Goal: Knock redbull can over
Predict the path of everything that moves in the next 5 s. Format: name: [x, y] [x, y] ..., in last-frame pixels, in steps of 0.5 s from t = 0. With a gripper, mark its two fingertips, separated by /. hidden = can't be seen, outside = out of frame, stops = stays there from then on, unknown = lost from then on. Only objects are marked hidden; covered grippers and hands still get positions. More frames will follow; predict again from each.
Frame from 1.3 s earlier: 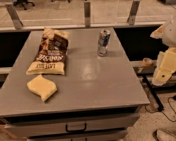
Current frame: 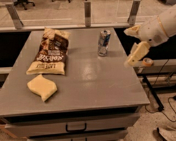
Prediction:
silver and blue Red Bull can: [104, 43] [104, 43] [104, 43] [104, 43] [104, 43] [102, 43] [96, 40] [90, 38] [91, 40] [92, 40] [93, 41]
robot gripper with yellow fingers: [126, 66]/[125, 32] [120, 59]/[125, 30] [113, 57]/[121, 32] [106, 57]/[115, 35] [99, 58]/[109, 38] [94, 53]/[101, 43] [90, 49]/[94, 42] [87, 48]/[90, 42] [92, 51]/[93, 45] [95, 50]/[96, 43] [98, 51]/[98, 42]

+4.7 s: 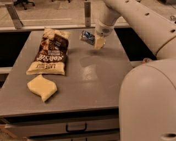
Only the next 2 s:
silver and blue Red Bull can: [92, 39] [93, 42] [93, 45] [93, 45] [92, 42]
robot gripper with yellow fingers: [96, 49]/[97, 43] [98, 52]/[98, 42] [101, 56]/[100, 41] [103, 58]/[102, 40] [104, 56]/[103, 38]

